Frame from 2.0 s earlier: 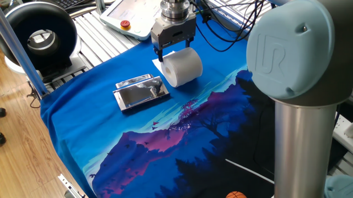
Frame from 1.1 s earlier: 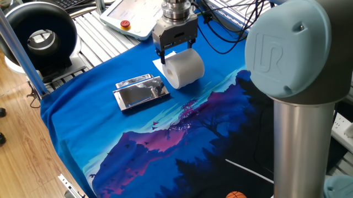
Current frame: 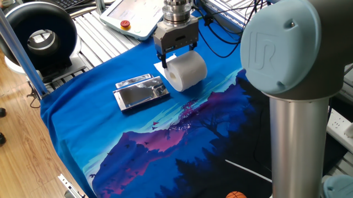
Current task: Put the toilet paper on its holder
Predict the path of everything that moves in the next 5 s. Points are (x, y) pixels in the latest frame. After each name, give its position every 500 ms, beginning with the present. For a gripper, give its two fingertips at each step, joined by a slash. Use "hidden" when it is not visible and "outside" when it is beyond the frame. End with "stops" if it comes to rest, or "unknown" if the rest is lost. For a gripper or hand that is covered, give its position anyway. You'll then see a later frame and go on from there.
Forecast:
white toilet paper roll: (185, 71) (186, 72) (188, 73) (189, 73) (190, 73) (192, 74) (193, 74) (195, 75) (196, 75) (196, 75) (195, 73)
gripper: (167, 68)/(193, 58) (168, 69)/(194, 60) (169, 70)/(195, 61) (172, 72)/(196, 61) (172, 73)/(196, 62) (175, 74)/(198, 62) (176, 76)/(199, 63) (188, 71)/(193, 68) (190, 69)/(191, 68) (191, 67)/(192, 66) (193, 64)/(194, 63)

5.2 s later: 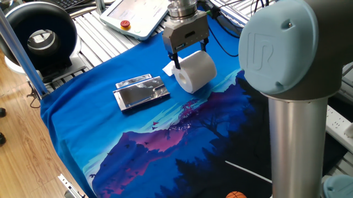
white toilet paper roll: (194, 71) (193, 70) (192, 69) (190, 69) (191, 68) (190, 67) (189, 67) (190, 66) (188, 64) (186, 61) (186, 59)
gripper: (193, 63)/(195, 62) (194, 60)/(195, 59) (191, 60)/(193, 59) (181, 64)/(195, 57) (180, 64)/(199, 55) (175, 67)/(197, 56) (176, 72)/(199, 59) (183, 72)/(197, 64) (188, 67)/(189, 66) (186, 61)/(188, 61) (187, 58)/(188, 57)

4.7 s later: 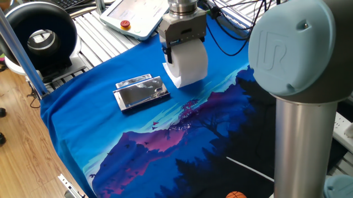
gripper: (186, 59)/(188, 58) (187, 56)/(189, 55) (188, 54)/(190, 54) (187, 55)/(189, 54) (185, 57)/(187, 56) (186, 58)/(187, 58) (186, 58)/(188, 58) (183, 59)/(188, 58) (183, 59)/(188, 58) (178, 62)/(192, 58) (180, 62)/(194, 57)

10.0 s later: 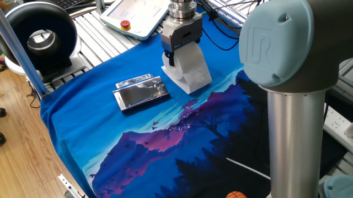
white toilet paper roll: (185, 64) (182, 62) (181, 62) (182, 60) (182, 58) (177, 54) (172, 55) (169, 59) (170, 64) (171, 69) (171, 70)
gripper: (176, 64)/(194, 55) (170, 63)/(192, 52) (170, 61)/(189, 52) (182, 55)/(183, 54) (181, 51)/(183, 50) (176, 49)/(178, 48) (169, 52)/(170, 51) (165, 58)/(167, 57) (166, 63)/(168, 63) (168, 68)/(170, 67) (168, 70)/(170, 69)

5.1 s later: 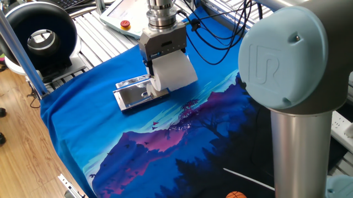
white toilet paper roll: (170, 70) (169, 70) (168, 71) (167, 71) (166, 71) (166, 71) (165, 70) (163, 71) (159, 73) (156, 76) (153, 80)
gripper: (168, 70)/(169, 69) (166, 70)/(168, 69) (165, 70)/(167, 69) (165, 70)/(167, 70) (163, 70)/(165, 69) (162, 69)/(164, 69) (162, 68)/(164, 68) (160, 70)/(162, 69) (155, 71)/(157, 71) (152, 75)/(154, 74) (149, 79)/(151, 78)

